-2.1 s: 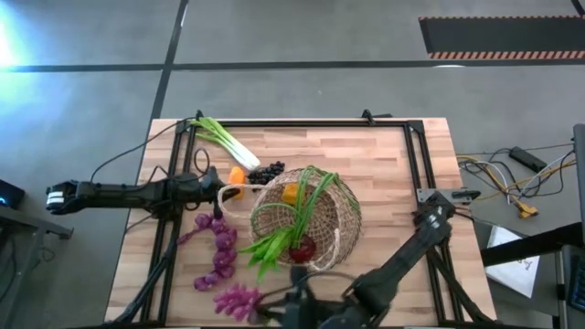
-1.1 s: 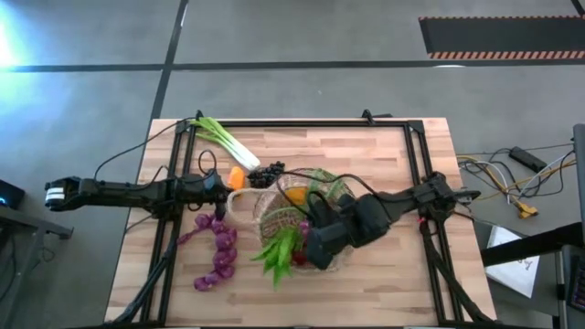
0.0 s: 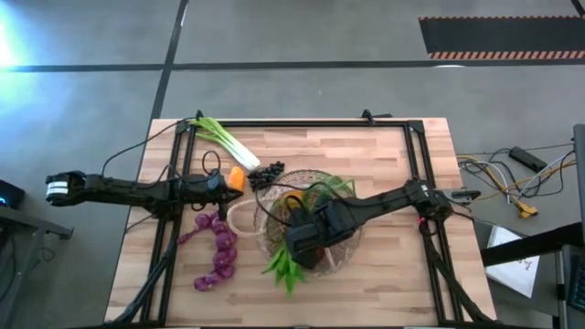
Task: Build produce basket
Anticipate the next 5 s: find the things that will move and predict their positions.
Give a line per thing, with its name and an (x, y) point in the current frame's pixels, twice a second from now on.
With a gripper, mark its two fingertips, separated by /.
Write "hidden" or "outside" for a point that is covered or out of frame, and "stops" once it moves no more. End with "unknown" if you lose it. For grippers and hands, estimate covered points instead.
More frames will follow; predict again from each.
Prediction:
string of purple onions: (217, 249) (217, 249) (217, 249) (217, 249) (217, 249) (217, 249) (217, 249) (217, 249) (217, 249) (222, 249) (229, 234)
robot's left gripper: (243, 192)/(243, 192) (244, 192)/(244, 192) (245, 192)/(245, 192) (248, 189)/(248, 189) (257, 207)/(257, 207) (232, 245)/(232, 245) (203, 236)/(203, 236) (196, 226)/(201, 234) (193, 227)/(198, 235) (202, 230)/(203, 231) (215, 213)/(215, 213)
robot's right gripper: (306, 236)/(309, 231) (307, 239)/(313, 226) (309, 248)/(313, 230) outside/(332, 320) outside outside outside outside outside outside outside

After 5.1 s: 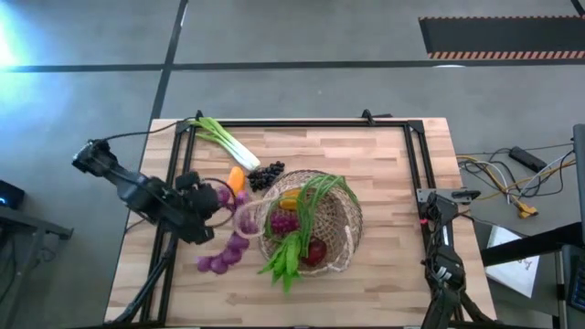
string of purple onions: (230, 230) (243, 228) (283, 230) (315, 230) (319, 222) (322, 222) (320, 214) (321, 209) (317, 202) stops
robot's left gripper: (219, 208)/(219, 208) (248, 200)/(248, 200) (283, 201)/(283, 202) (316, 185)/(316, 186) (320, 191)/(320, 191) (324, 178)/(324, 179) (322, 177)/(322, 178) (315, 170)/(315, 170) (305, 159)/(305, 159) (309, 172)/(309, 172) (301, 157)/(303, 169)

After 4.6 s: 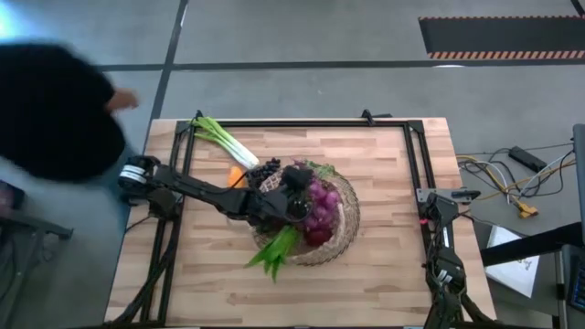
orange papaya: (236, 183) (236, 183) hidden (236, 183) (234, 181) (232, 180) (230, 183) (230, 185) (259, 207) (294, 218) (314, 222)
robot's left gripper: (310, 168)/(309, 171) (294, 156)/(297, 169) (241, 159)/(248, 172) (212, 163)/(221, 173) (227, 173)/(237, 180) (225, 177)/(240, 186) (230, 176)/(241, 183) (233, 175)/(239, 184) (265, 198)/(263, 216) (315, 211)/(315, 230) (318, 205)/(318, 225)

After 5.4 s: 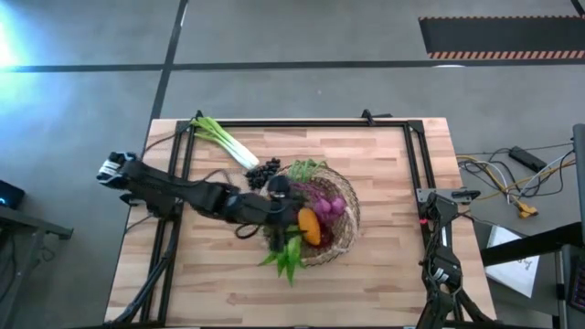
orange papaya: (309, 227) (311, 240) stops
celery stalk: (228, 143) (228, 143) (228, 143) (228, 143) (230, 141) (233, 140) (236, 126) (228, 120) (233, 179) (275, 205) (299, 200)
robot's left gripper: (307, 200)/(306, 228) (237, 167)/(247, 192) (207, 145)/(225, 156) (221, 143)/(238, 148) (221, 144)/(236, 138) (234, 146)/(248, 143) (239, 127)/(243, 128) (231, 118)/(234, 120) (260, 179)/(260, 184) (283, 199)/(282, 204) (297, 184)/(298, 188)

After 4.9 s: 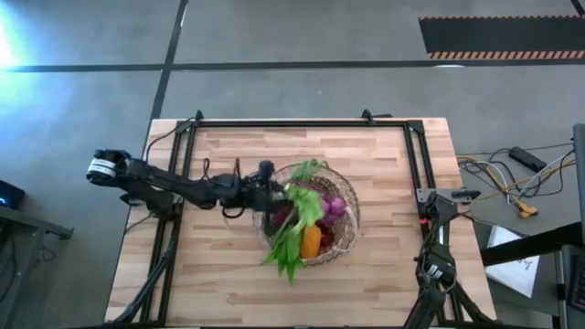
celery stalk: (301, 205) (292, 181) (287, 187) (279, 193) stops
black grape bunch: (258, 178) (257, 176) (257, 176) (257, 176) (257, 176) (257, 176) (257, 176) (257, 176) (251, 176) (243, 176) (235, 175)
robot's left gripper: (298, 191)/(299, 196) (289, 174)/(291, 186) (281, 167)/(285, 184) (265, 177)/(268, 196) (228, 181)/(235, 200) (216, 210)/(219, 226) (213, 193)/(221, 204) (233, 178)/(237, 190) (244, 178)/(246, 186) (246, 186)/(246, 187) (231, 175)/(231, 175)

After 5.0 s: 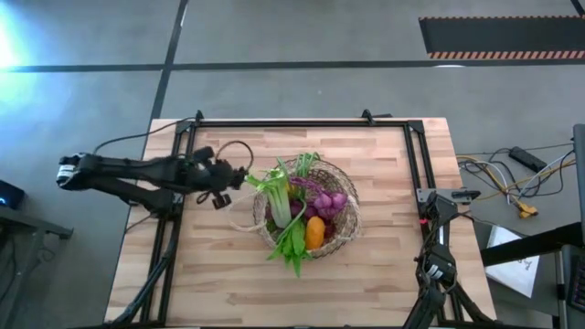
celery stalk: (276, 195) (280, 198) (297, 215) (302, 231) (297, 234) (293, 238) (291, 239) (294, 233) stops
black grape bunch: (235, 175) (257, 166) (296, 197) (309, 204) hidden hidden hidden (276, 210) stops
green pod bunch: (292, 245) (292, 245) (292, 245) (292, 245) (287, 248) (282, 250) (280, 251) (286, 248) stops
robot's left gripper: (231, 175)/(231, 175) (239, 158)/(239, 158) (285, 200)/(285, 201) (290, 194)/(290, 195) (275, 188)/(275, 188) (268, 199)/(268, 199) (270, 211)/(270, 213) (265, 204)/(263, 218) (236, 215)/(237, 231) (244, 303)/(240, 319) (255, 280)/(256, 294)
robot's right gripper: outside outside outside outside outside outside outside outside outside (319, 319)/(322, 314) (341, 287)/(342, 286)

